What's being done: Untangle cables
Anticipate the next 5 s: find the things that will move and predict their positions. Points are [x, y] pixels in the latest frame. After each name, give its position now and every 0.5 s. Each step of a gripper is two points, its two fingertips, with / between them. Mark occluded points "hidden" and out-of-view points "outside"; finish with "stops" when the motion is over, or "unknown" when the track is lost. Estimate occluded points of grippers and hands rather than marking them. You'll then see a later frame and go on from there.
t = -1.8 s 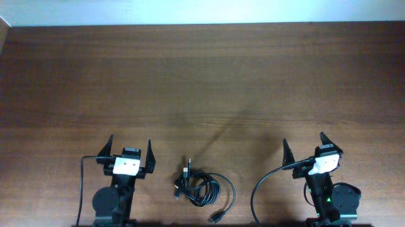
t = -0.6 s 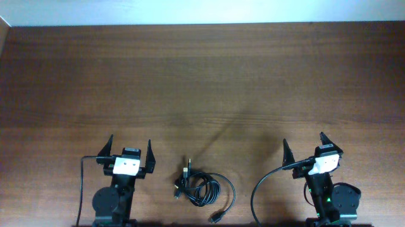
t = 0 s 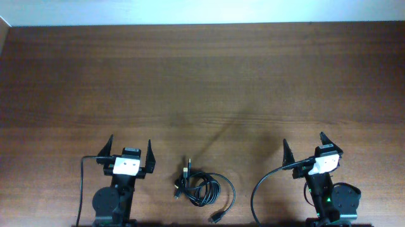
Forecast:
robot's left gripper: [114, 135]/[149, 140] [114, 135]/[149, 140] [114, 135]/[149, 140] [114, 135]/[149, 140] [114, 135]/[149, 140] [116, 137]/[149, 139] [122, 143]/[156, 149] [130, 142]/[162, 153] [165, 144]/[187, 162] [176, 155]/[195, 175] [176, 151]/[193, 173]

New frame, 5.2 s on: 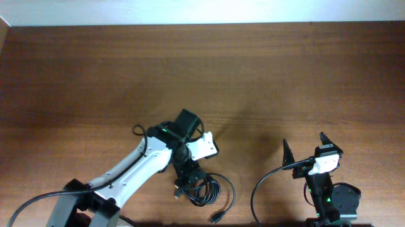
tangled black cable bundle: [202, 189] [202, 189] [204, 192] [206, 195] [211, 183] [209, 148] [207, 126] [207, 124] [207, 122] [213, 122] [219, 125]
robot's left gripper: [188, 153]/[199, 180] [195, 154]/[203, 183] [199, 162]/[205, 188] [203, 174]/[206, 189] [205, 180]/[205, 180] [201, 131]/[201, 131] [179, 113]/[180, 113] [181, 115]/[182, 115] [187, 118]/[187, 119] [197, 120]/[197, 121] [205, 123]/[206, 123]
robot's right gripper: [285, 139]/[319, 133] [285, 139]/[319, 133] [285, 139]/[319, 133] [285, 139]/[319, 133] [285, 139]/[319, 133] [285, 139]/[319, 133] [285, 139]/[319, 133] [285, 139]/[319, 133] [278, 143]/[310, 133] [267, 151]/[290, 139] [260, 136]/[278, 128]

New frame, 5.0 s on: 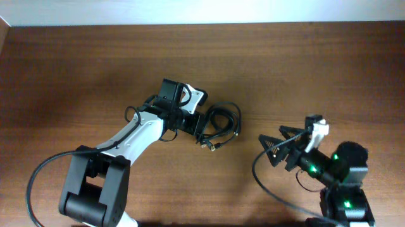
tangled black cable bundle: [219, 125] [226, 127] [239, 134] [242, 135] [240, 133] [241, 137] [243, 136] [244, 134] [242, 132] stops
robot's left gripper: [205, 123]/[206, 123] [214, 125]/[214, 125] [230, 133]/[230, 134] [230, 133]/[231, 133] [227, 130]/[228, 131] [228, 133]/[228, 133] [229, 132]/[229, 132] [231, 132]/[232, 132] [230, 131]/[230, 131] [224, 127]/[224, 128] [226, 129]/[227, 129]
robot's right gripper: [260, 136]/[278, 128] [252, 135]/[262, 134] [246, 136]/[256, 131] [245, 135]/[255, 131] [245, 137]/[254, 132] [246, 137]/[257, 134] [246, 138]/[257, 133] [244, 139]/[251, 134] [246, 138]/[248, 137] [249, 138]/[251, 137] [245, 139]/[256, 136]

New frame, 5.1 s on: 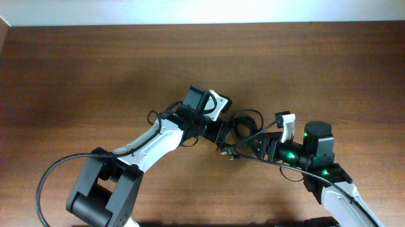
tangled black cable bundle: [240, 132] [240, 132] [240, 132] [240, 132] [240, 133] [237, 133] [234, 134] [229, 133] [220, 130] stops
robot's left gripper: [227, 130]/[228, 130] [229, 131]/[229, 131] [229, 131]/[229, 131] [228, 130]/[228, 130] [232, 131]/[232, 132] [229, 131]/[230, 131] [222, 128]/[222, 128] [213, 124]/[213, 125] [202, 120]/[202, 120] [209, 119]/[210, 120] [206, 114]/[206, 114]
robot's right gripper: [245, 139]/[256, 136] [248, 137]/[254, 136] [247, 137]/[252, 135] [244, 138]/[251, 135] [244, 139]/[251, 136] [251, 138]/[251, 138] [258, 142]/[258, 142] [259, 142]/[260, 143] [253, 140]/[270, 142] [245, 137]/[259, 136] [240, 140]/[249, 132]

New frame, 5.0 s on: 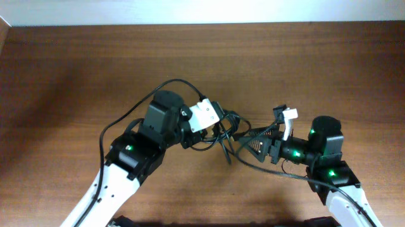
tangled black cable bundle: [220, 131] [225, 122] [224, 105] [217, 102] [219, 104] [227, 107] [237, 112] [246, 118] [244, 117] [242, 117] [234, 116]
robot's left gripper: [206, 114]/[206, 114] [207, 108]/[207, 108] [209, 99]/[210, 99] [193, 107]/[194, 107] [203, 115]/[204, 115] [207, 115]/[208, 115] [218, 120]/[219, 119] [230, 130]/[230, 129] [229, 128]/[229, 128] [227, 127]/[228, 127] [224, 122]/[224, 122]
robot's right gripper: [240, 140]/[249, 132] [242, 142]/[248, 130] [242, 143]/[246, 131] [242, 144]/[246, 131] [239, 139]/[247, 132] [234, 137]/[250, 131] [236, 136]/[254, 132] [241, 134]/[262, 133] [243, 133]/[265, 133] stops

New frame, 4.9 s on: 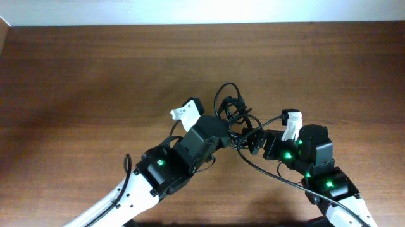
tangled black cable bundle: [235, 116] [232, 114] [228, 110] [225, 104] [223, 103] [223, 106] [225, 106] [227, 107] [229, 107] [223, 111] [220, 112]
robot's left gripper: [224, 122]/[224, 122] [222, 120]/[222, 119] [218, 115]/[219, 115] [213, 109]/[214, 109] [212, 112]/[212, 111] [211, 112]/[212, 112] [218, 115]/[218, 115] [222, 114]/[222, 114] [223, 115]/[223, 115] [212, 119]/[213, 118] [210, 120]/[211, 119]
robot's right gripper: [244, 131]/[266, 132] [244, 131]/[266, 132] [244, 131]/[266, 132] [244, 132]/[266, 133] [244, 132]/[266, 133] [235, 131]/[254, 126] [235, 133]/[253, 128] [237, 133]/[256, 131] [237, 134]/[256, 132] [235, 133]/[254, 130] [234, 132]/[252, 128]

